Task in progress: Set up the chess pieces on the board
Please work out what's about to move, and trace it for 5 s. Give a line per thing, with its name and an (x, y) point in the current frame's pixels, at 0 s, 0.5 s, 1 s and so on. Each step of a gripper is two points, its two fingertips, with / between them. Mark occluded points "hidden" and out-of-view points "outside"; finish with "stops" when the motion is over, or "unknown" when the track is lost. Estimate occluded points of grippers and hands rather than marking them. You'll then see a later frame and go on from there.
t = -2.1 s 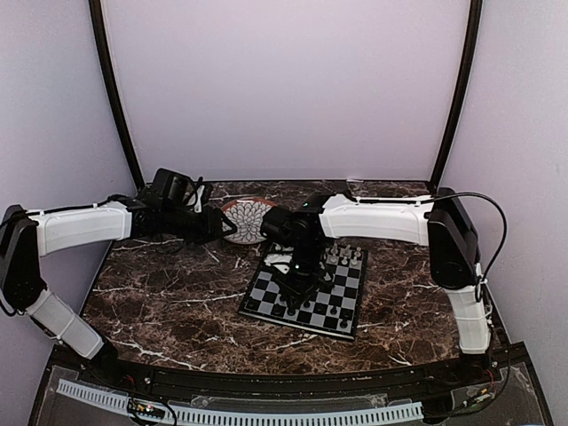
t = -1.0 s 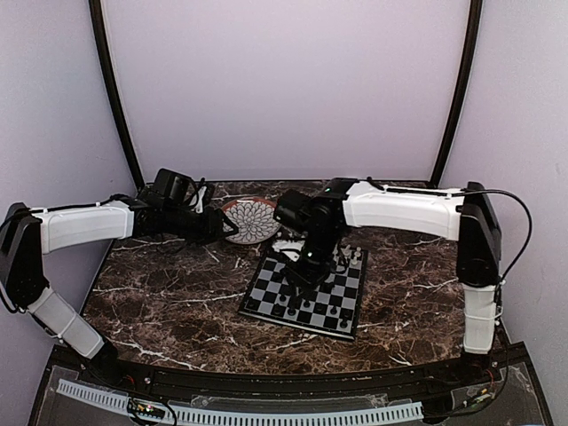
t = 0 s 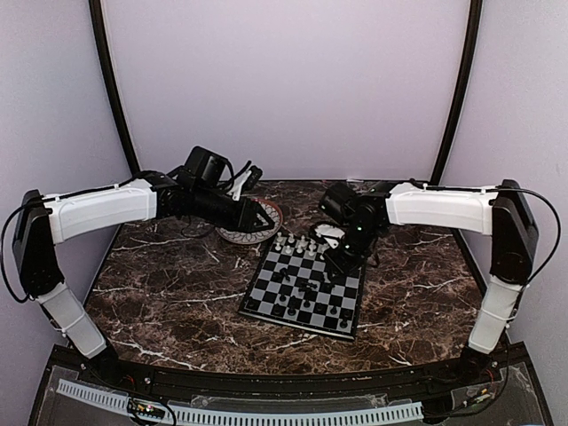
robot's left gripper: (261, 224)/(272, 225) (261, 227)/(272, 228) (262, 229)/(273, 229) (262, 229)/(273, 230) (259, 229)/(271, 230) (259, 229)/(270, 230) (258, 229)/(270, 230) (258, 230)/(270, 231) (256, 231)/(268, 232) (214, 227)/(227, 223) (205, 234)/(219, 231)
robot's right gripper: (331, 278)/(336, 275) (321, 274)/(327, 269) (321, 274)/(323, 273) (314, 260)/(314, 260) (325, 263)/(327, 262) (345, 259)/(351, 256) (345, 261)/(352, 257) (344, 265)/(348, 263) (336, 273)/(337, 272) (280, 280)/(281, 279) (266, 290)/(267, 289)

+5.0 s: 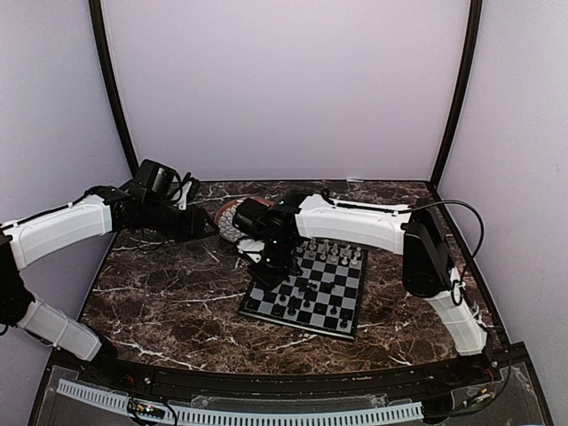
black chess piece: (309, 286) (309, 286) (309, 286) (309, 286) (309, 286) (308, 286) (307, 285) (311, 281) (305, 272) (297, 272) (294, 270)
robot's left gripper: (205, 234)/(219, 231) (205, 234)/(218, 231) (204, 234)/(218, 232) (211, 232)/(223, 229) (234, 231)/(245, 230) (239, 233)/(250, 233) (240, 237)/(252, 237) (244, 238)/(255, 238) (266, 253)/(275, 247) (277, 261)/(283, 253) (283, 264)/(288, 256)
robot's right gripper: (266, 290)/(267, 289) (269, 295)/(270, 294) (267, 295)/(272, 290) (300, 277)/(304, 274) (318, 278)/(324, 273) (311, 284)/(318, 279) (308, 284)/(311, 282) (310, 283)/(312, 282) (305, 269)/(307, 268) (297, 274)/(299, 272) (294, 273)/(295, 272)

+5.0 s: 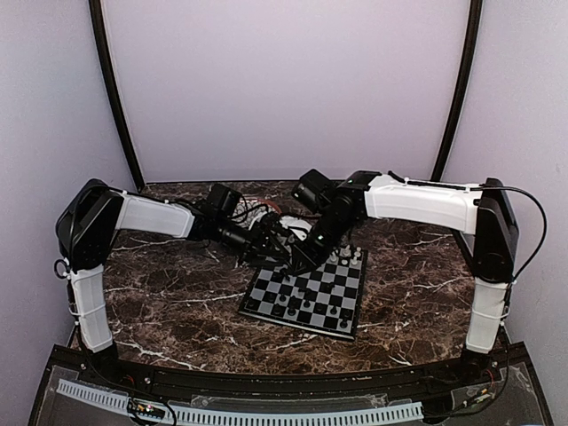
black chess piece: (294, 270) (292, 265) (279, 209) (282, 188) (285, 189) (287, 190) (289, 195) (289, 254) (303, 300) (304, 314) (304, 315)
robot's left gripper: (283, 264)/(288, 256) (286, 261)/(288, 257) (276, 204)/(277, 199) (277, 189)/(277, 184) (281, 193)/(281, 188) (284, 194)/(284, 189) (286, 198)/(286, 192) (258, 207)/(266, 199) (235, 231)/(245, 226) (228, 234)/(239, 230) (221, 237)/(232, 232)
robot's right gripper: (294, 273)/(295, 272) (292, 270)/(294, 268) (314, 208)/(325, 210) (292, 194)/(299, 202) (287, 191)/(291, 197) (287, 190)/(289, 194) (289, 197)/(290, 198) (294, 246)/(297, 246) (306, 302)/(308, 300) (302, 316)/(304, 313) (302, 318)/(305, 315)

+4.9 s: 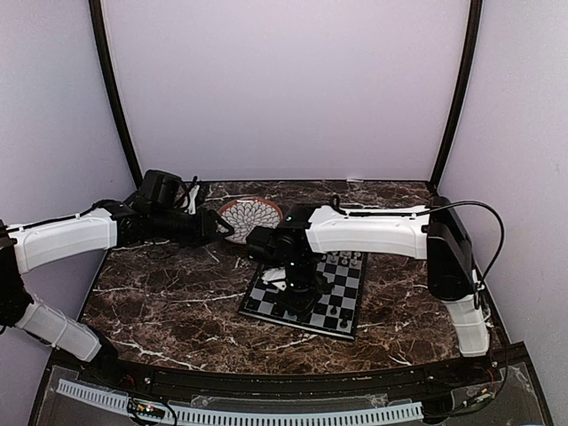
robot's left gripper: (222, 235)/(233, 231) (220, 239)/(231, 235) (224, 239)/(235, 235) (229, 236)/(240, 232) (253, 231)/(265, 232) (263, 234)/(275, 235) (267, 239)/(279, 241) (269, 251)/(280, 254) (271, 254)/(282, 258) stops
robot's right gripper: (302, 317)/(305, 314) (304, 316)/(306, 314) (302, 317)/(307, 310) (306, 295)/(315, 286) (337, 260)/(346, 257) (337, 280)/(345, 277) (327, 288)/(336, 286) (319, 284)/(328, 282) (317, 283)/(325, 279) (309, 286)/(317, 281) (309, 286)/(317, 280)

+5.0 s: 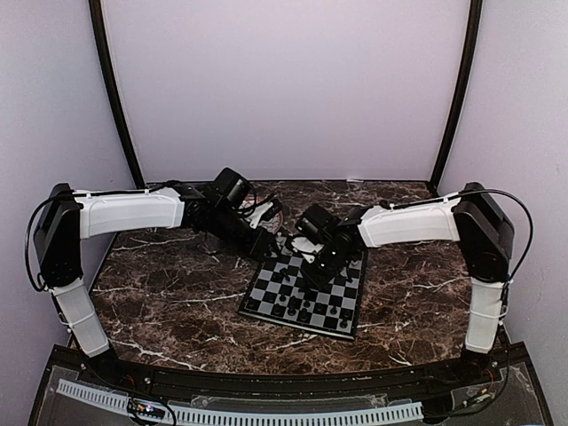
black chess piece: (326, 286) (326, 286) (326, 286) (324, 284) (314, 272) (308, 267) (304, 264) (302, 261) (297, 243) (301, 224) (303, 217)
robot's left gripper: (271, 256)/(281, 259) (273, 256)/(284, 259) (274, 252)/(284, 252) (280, 252)/(288, 247) (286, 256)/(292, 250) (293, 263)/(298, 257) (295, 262)/(300, 255) (296, 257)/(299, 254) (291, 246)/(293, 242) (294, 223)/(295, 220) (296, 214)/(296, 211)
robot's right gripper: (310, 286)/(317, 280) (316, 286)/(320, 282) (319, 286)/(322, 284) (320, 282)/(323, 279) (306, 269)/(309, 266) (300, 267)/(303, 264) (299, 264)/(301, 262) (299, 263)/(303, 259) (321, 213)/(330, 213) (311, 221)/(316, 231) (307, 218)/(310, 230)

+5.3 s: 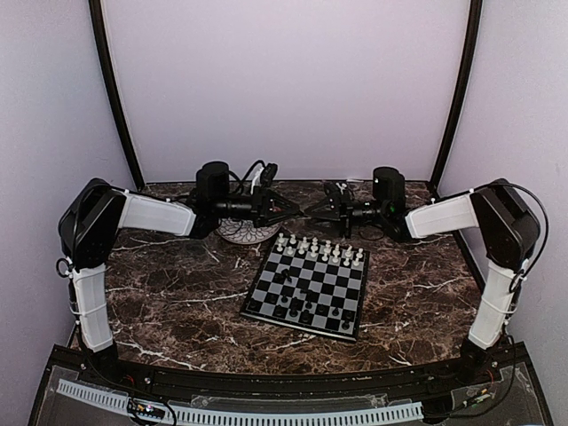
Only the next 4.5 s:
black chess piece: (304, 215) (304, 212) (314, 219) (329, 256) (338, 320) (335, 321) stops
robot's left gripper: (298, 213)/(298, 210) (301, 213)/(302, 210) (292, 217)/(298, 208) (264, 206)/(278, 201) (258, 218)/(273, 212) (256, 220)/(271, 214) (254, 224)/(270, 218) (254, 226)/(269, 220) (254, 231)/(270, 229) (256, 248)/(274, 252)
robot's right gripper: (306, 214)/(307, 224) (306, 212)/(306, 217) (317, 208)/(317, 210) (327, 248)/(329, 248) (335, 316)/(336, 315) (336, 317)/(337, 316) (332, 319)/(332, 318) (330, 322)/(332, 318) (321, 288)/(328, 279) (313, 274)/(322, 268)

